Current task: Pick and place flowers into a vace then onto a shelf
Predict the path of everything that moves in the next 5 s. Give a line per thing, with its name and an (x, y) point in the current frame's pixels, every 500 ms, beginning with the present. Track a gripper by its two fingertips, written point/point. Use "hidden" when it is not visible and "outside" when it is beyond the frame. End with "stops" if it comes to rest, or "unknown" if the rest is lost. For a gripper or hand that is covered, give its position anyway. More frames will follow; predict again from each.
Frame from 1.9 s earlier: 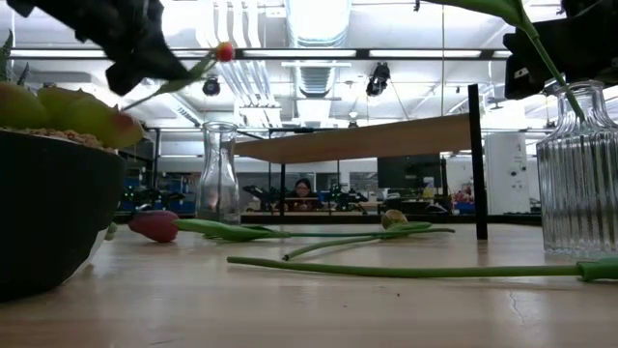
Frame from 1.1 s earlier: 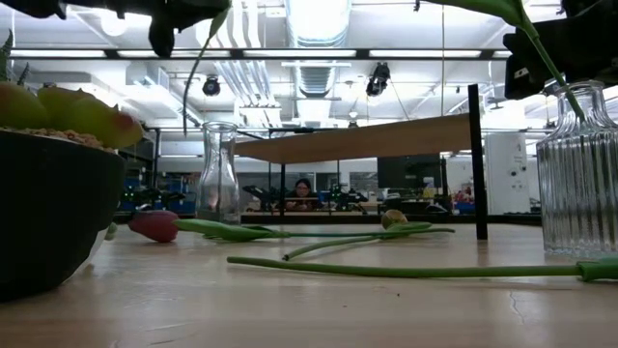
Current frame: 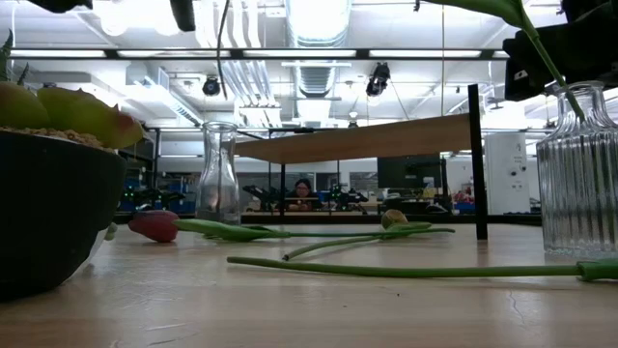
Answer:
red and yellow tulip: (226, 17) (237, 38) (241, 70) (234, 90) (230, 99) (230, 112) (223, 127) (216, 133) stops
robot's left gripper: outside (259, 7)/(259, 7) (259, 43)/(259, 43) (247, 62)/(247, 62) (245, 66)/(246, 65) (245, 70)/(246, 62) (240, 46)/(242, 28) (223, 21)/outside (210, 22)/outside (194, 46)/(194, 17) (113, 105)/(134, 91)

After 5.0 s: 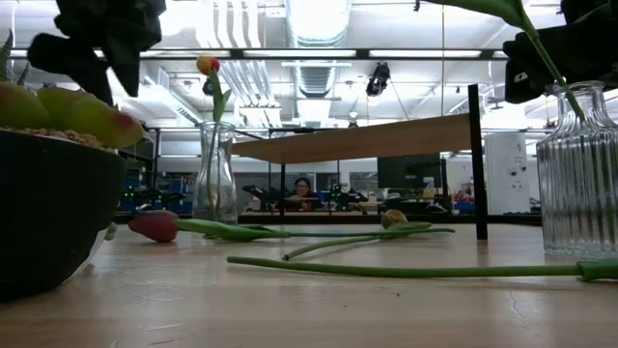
white tulip: hidden hidden hidden hidden hidden hidden hidden (85, 120) (123, 62) (177, 28) (226, 35)
robot's left gripper: (113, 105)/(134, 91) outside outside outside outside outside outside outside (145, 28)/(145, 27) outside outside

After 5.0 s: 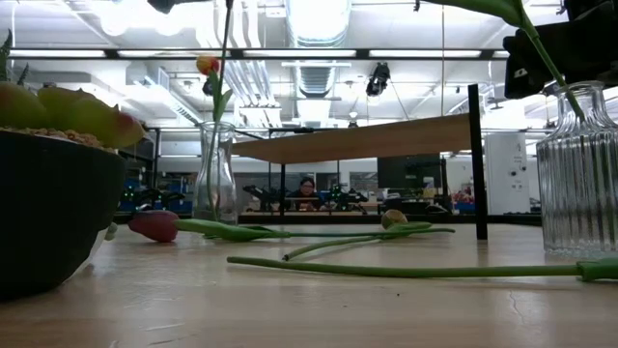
white tulip: (226, 35) (223, 58) (210, 93) (206, 106) (207, 114) (209, 122) stops
robot's left gripper: outside (232, 37)/(232, 37) (216, 71)/(216, 71) (211, 84)/(212, 82) (207, 57)/(213, 47) (216, 7)/outside outside (304, 45)/(304, 33) (311, 69)/(302, 78) (306, 79)/(281, 104) (261, 154)/(232, 168)

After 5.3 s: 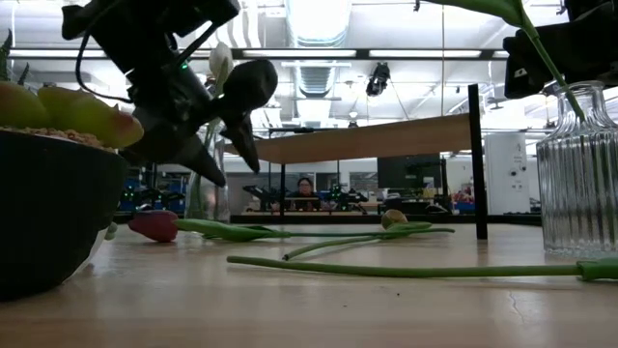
dark pink tulip: (261, 230) (261, 230) (261, 230) (261, 230) (261, 230) (261, 230) (262, 231) (265, 232) (267, 231) (272, 218) (287, 185)
smooth clear glass vase: (208, 180) (207, 180) (207, 180) (206, 180) (199, 180) (192, 181) stops
robot's left gripper: (255, 165)/(227, 178) (282, 148)/(252, 172) (306, 119)/(302, 130) (289, 171)/(285, 174) (242, 215)/(236, 221) (238, 219)/(232, 225) (244, 223)/(239, 228) (243, 230)/(240, 233) (241, 230)/(241, 230) (255, 208)/(255, 208) (260, 175)/(260, 175)

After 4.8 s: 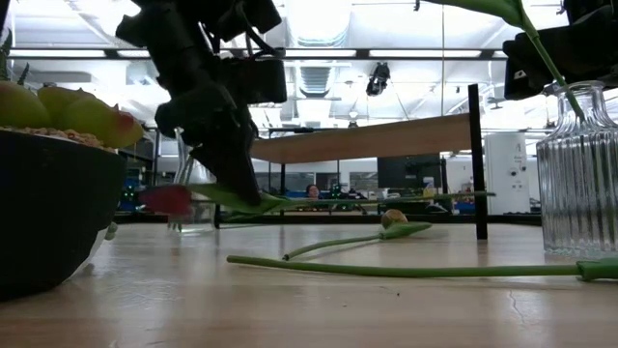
dark pink tulip: (281, 202) (292, 155) (298, 110) (301, 69) (306, 38) (322, 21) (340, 3) (345, 1) (346, 1) (346, 1) (351, 4)
robot's left gripper: (256, 193)/(256, 193) (264, 144)/(264, 144) (269, 93)/(269, 93) (268, 55)/(268, 55) (262, 43)/(262, 43) (280, 17)/(280, 17) (291, 15)/(291, 15) (301, 16)/(301, 16) (301, 17)/(301, 16) (301, 16)/(301, 16) (296, 12)/(298, 9)
robot's right gripper: (512, 43)/(504, 48) (512, 42)/(504, 46) (515, 33)/(502, 40) (525, 0)/(498, 19) outside outside outside outside (352, 6)/(344, 11) (352, 13)/(351, 13) (360, 16)/(360, 16)

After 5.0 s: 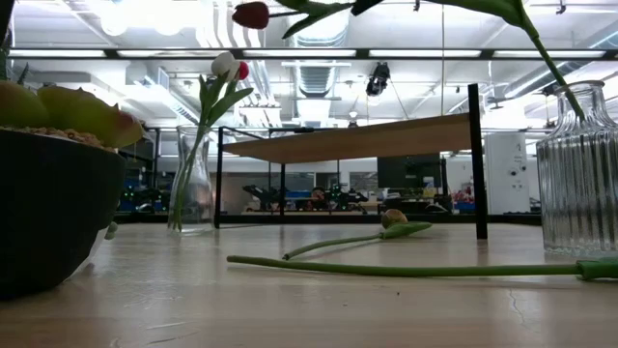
robot's left gripper: (296, 12)/(298, 9) outside outside outside outside outside outside outside outside outside outside
robot's right gripper: (360, 16)/(360, 16) outside outside outside outside outside outside outside outside outside outside

